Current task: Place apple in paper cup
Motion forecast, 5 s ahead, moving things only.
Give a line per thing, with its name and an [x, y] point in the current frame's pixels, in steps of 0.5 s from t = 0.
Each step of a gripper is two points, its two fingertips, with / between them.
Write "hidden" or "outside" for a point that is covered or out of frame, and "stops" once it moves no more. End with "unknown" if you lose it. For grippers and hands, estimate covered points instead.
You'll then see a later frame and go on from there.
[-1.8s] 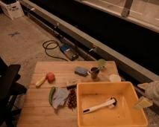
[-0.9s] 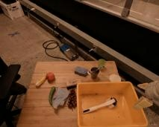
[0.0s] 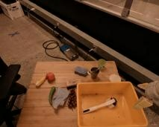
robot's right gripper: [135, 106]/[138, 87] [135, 106]/[138, 87] [122, 99]/[124, 79] [107, 94]/[107, 74] [107, 94]/[107, 74] [98, 87]/[97, 67] [78, 82]/[75, 63] [72, 81]/[69, 63] [70, 80]/[67, 63] [62, 79]/[60, 64] [59, 79]/[57, 64]

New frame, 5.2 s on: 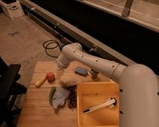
red apple: [50, 77] [50, 77] [50, 77] [50, 77] [51, 76] [52, 74] [62, 69] [72, 66] [79, 65] [90, 66] [102, 68]
robot's right gripper: [58, 79]/[55, 64] [58, 79]/[55, 64] [53, 79]/[52, 65] [52, 80]/[49, 66] [51, 79]/[49, 70] [52, 76]/[52, 74] [61, 69]/[61, 68] [76, 66]/[76, 65] [81, 66]/[81, 65] [86, 66]/[86, 65] [102, 69]/[102, 68]

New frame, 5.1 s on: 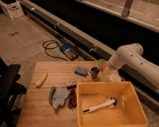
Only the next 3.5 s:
red apple: [105, 68] [120, 76] [121, 76] [118, 75] [115, 73] [115, 73] [114, 78] [114, 79]
robot's right gripper: [105, 70]/[106, 69] [122, 79]/[124, 77] [123, 78]/[125, 76] [118, 75]/[120, 73] [112, 77]/[119, 69] [111, 79]/[120, 69] [112, 80]/[121, 70] [116, 75]/[126, 65]

